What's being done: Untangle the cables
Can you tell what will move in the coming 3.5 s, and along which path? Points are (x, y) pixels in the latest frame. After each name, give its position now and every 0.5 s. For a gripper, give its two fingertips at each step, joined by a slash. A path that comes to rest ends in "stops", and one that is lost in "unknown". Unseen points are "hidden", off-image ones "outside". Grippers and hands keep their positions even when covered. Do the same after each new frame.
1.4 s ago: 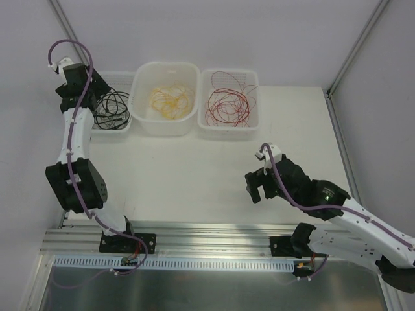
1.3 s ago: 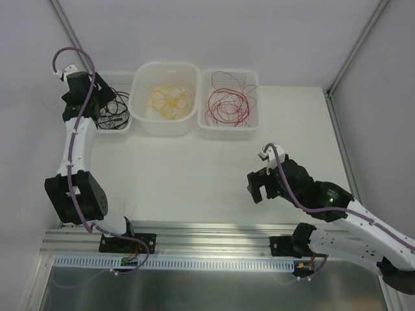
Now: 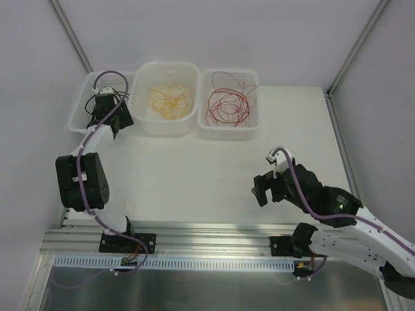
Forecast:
robot's left gripper: (115, 124)/(129, 120) (108, 120)/(117, 114) (104, 124)/(108, 121) (94, 121)/(110, 108) (95, 115)/(114, 100) (91, 153)/(117, 145) (95, 178)/(122, 171) (95, 179)/(122, 171)
robot's right gripper: (253, 189)/(274, 177) (253, 190)/(275, 178) (253, 191)/(274, 178) (255, 189)/(277, 176) (283, 178)/(310, 170) (320, 182)/(349, 183) (333, 185)/(360, 188) (333, 184)/(360, 187)

